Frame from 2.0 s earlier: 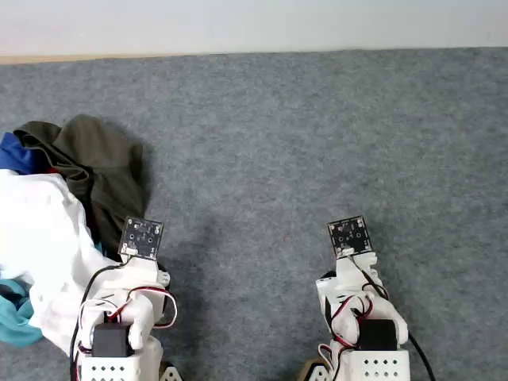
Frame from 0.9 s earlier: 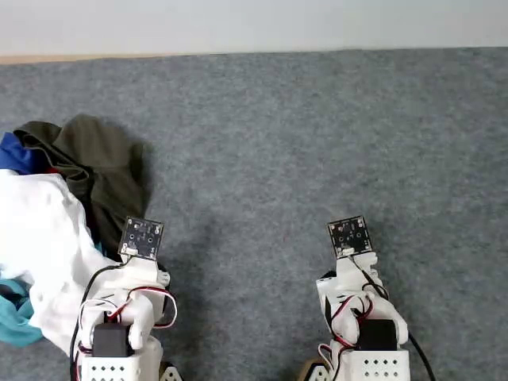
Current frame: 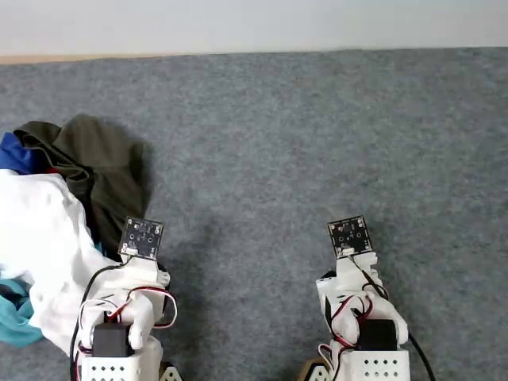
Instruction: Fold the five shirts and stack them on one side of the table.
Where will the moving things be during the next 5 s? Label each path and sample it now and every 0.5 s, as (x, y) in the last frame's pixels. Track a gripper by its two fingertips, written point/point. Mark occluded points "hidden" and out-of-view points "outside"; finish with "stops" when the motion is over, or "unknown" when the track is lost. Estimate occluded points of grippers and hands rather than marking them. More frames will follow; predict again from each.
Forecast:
left gripper: (149, 268)/(155, 269) (149, 268)/(155, 269) (150, 268)/(156, 269) (154, 268)/(160, 269) (151, 262)/(156, 263) (128, 252)/(134, 253) (110, 237)/(117, 237) (101, 228)/(108, 229) (63, 250)/(72, 253) (43, 260)/(74, 271) (53, 266)/(92, 283)
right gripper: (332, 275)/(337, 274) (332, 275)/(337, 274) (332, 275)/(337, 274) (332, 275)/(337, 274) (347, 258)/(353, 258) (375, 242)/(381, 243) (385, 242)/(391, 243) (386, 240)/(392, 242) (383, 244)/(390, 245) (381, 251)/(387, 252) (381, 252)/(387, 253)

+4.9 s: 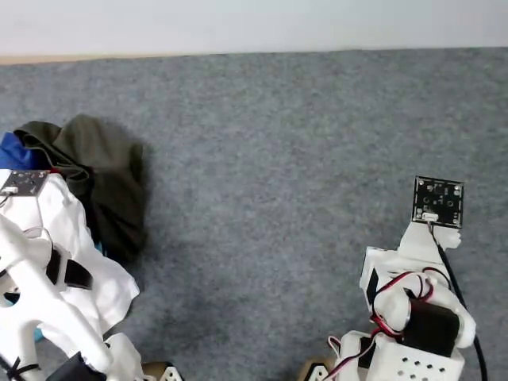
white t-shirt: (54, 252) (54, 252) (70, 240) (86, 227) (111, 215) (172, 200) (220, 191) (219, 200) (221, 203) (225, 203) (229, 203)
dark olive shirt: (95, 175) (95, 175) (96, 175) (96, 175) (97, 174) (103, 172) (108, 171) stops
left gripper: (52, 266)/(91, 283) (57, 268)/(94, 283) (81, 240)/(106, 251) (104, 212)/(119, 218) (141, 185)/(147, 187) (231, 156)/(237, 159) (303, 138)/(309, 143) (300, 167)/(307, 173) (248, 174)/(262, 177) (184, 175)/(206, 175) (119, 176)/(149, 173)
right gripper: (381, 252)/(387, 253) (381, 252)/(387, 253) (381, 251)/(387, 252) (381, 249)/(387, 250) (381, 248)/(387, 249) (380, 251)/(386, 252) (379, 254)/(385, 255) (379, 254)/(385, 255) (369, 247)/(381, 248) (358, 238)/(376, 240) (346, 229)/(371, 232)

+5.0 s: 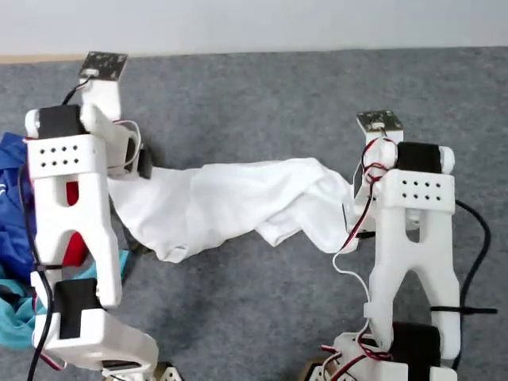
white t-shirt: (229, 203) (229, 203) (229, 203) (229, 203) (229, 203) (234, 200) (245, 190) (267, 171) (286, 164) (287, 163) (308, 185)
left gripper: (119, 176)/(149, 173) (123, 184)/(151, 184) (127, 192)/(153, 194) (135, 192)/(160, 196) (135, 192)/(160, 196) (135, 192)/(160, 196) (132, 186)/(160, 190) (125, 171)/(160, 175) (126, 164)/(174, 169) (124, 157)/(176, 162) (126, 161)/(177, 167)
right gripper: (346, 229)/(371, 232) (341, 228)/(361, 239) (337, 227)/(350, 246) (320, 222)/(334, 240) (324, 225)/(337, 240) (332, 178)/(341, 185) (337, 127)/(344, 127) (337, 67)/(346, 62) (356, 43)/(366, 26) (325, 26)/(336, 6) (357, 53)/(361, 32)

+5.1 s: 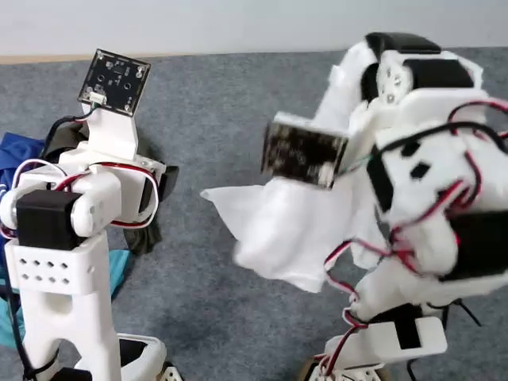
white t-shirt: (314, 190) (315, 197) (317, 204) (315, 210) (313, 211) (313, 211) (314, 211) (308, 195) (302, 179) (294, 162) (273, 143)
left gripper: (127, 163)/(178, 168) (145, 172)/(192, 179) (163, 181)/(207, 190) (202, 194)/(236, 206) (252, 216)/(274, 233) (257, 233)/(273, 249) (270, 240)/(286, 255) (249, 197)/(261, 207) (227, 154)/(236, 160) (197, 108)/(203, 110) (129, 58)/(139, 61)
right gripper: (367, 60)/(370, 40) (367, 92)/(371, 79) (366, 124)/(373, 118) (362, 153)/(370, 150) (365, 173)/(373, 171) (365, 173)/(373, 171) (365, 173)/(373, 171) (373, 167)/(381, 165) (381, 162)/(388, 159) (395, 150)/(403, 146) (431, 119)/(446, 112)

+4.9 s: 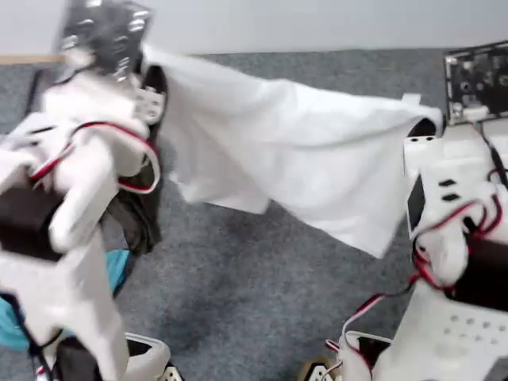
white t-shirt: (282, 143) (238, 143) (224, 191) (235, 203) (241, 210) (243, 214) (251, 207) (259, 200) (262, 194) (262, 190) (261, 194)
left gripper: (144, 65)/(153, 66) (66, 32)/(81, 44) (19, 88)/(33, 98) (28, 109)/(42, 117) (25, 135)/(42, 144) (41, 140)/(57, 148) (92, 119)/(104, 124) (142, 97)/(150, 100) (163, 92)/(170, 94) (164, 97)/(171, 100) (152, 125)/(159, 128)
right gripper: (425, 121)/(437, 116) (459, 111)/(479, 95) (470, 154)/(496, 133) (482, 169)/(506, 151) (491, 179)/(506, 162) (476, 171)/(490, 156) (448, 145)/(459, 134) (419, 120)/(429, 113) (401, 111)/(410, 106) (391, 113)/(400, 109) (390, 126)/(399, 122)

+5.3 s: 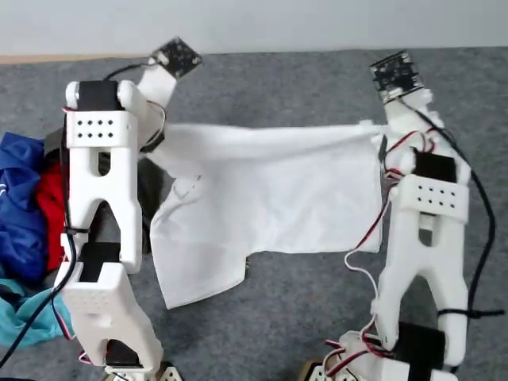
white t-shirt: (260, 198) (263, 161) (265, 124) (257, 147) (242, 210) (271, 204) (274, 207) (268, 194) (258, 199) stops
left gripper: (143, 144)/(150, 149) (130, 88)/(137, 92) (116, 32)/(125, 34) (71, 26)/(83, 30) (4, 54)/(21, 60) (126, 82)/(135, 84) (176, 110)/(183, 112) (188, 87)/(195, 90) (190, 106)/(197, 110) (180, 129)/(187, 133) (176, 141)/(183, 144)
right gripper: (391, 135)/(400, 131) (421, 123)/(432, 117) (451, 110)/(464, 103) (478, 135)/(488, 125) (504, 184)/(506, 171) (452, 162)/(467, 157) (417, 152)/(431, 150) (426, 123)/(455, 124) (421, 124)/(456, 130) (400, 128)/(429, 131) (369, 121)/(395, 123)

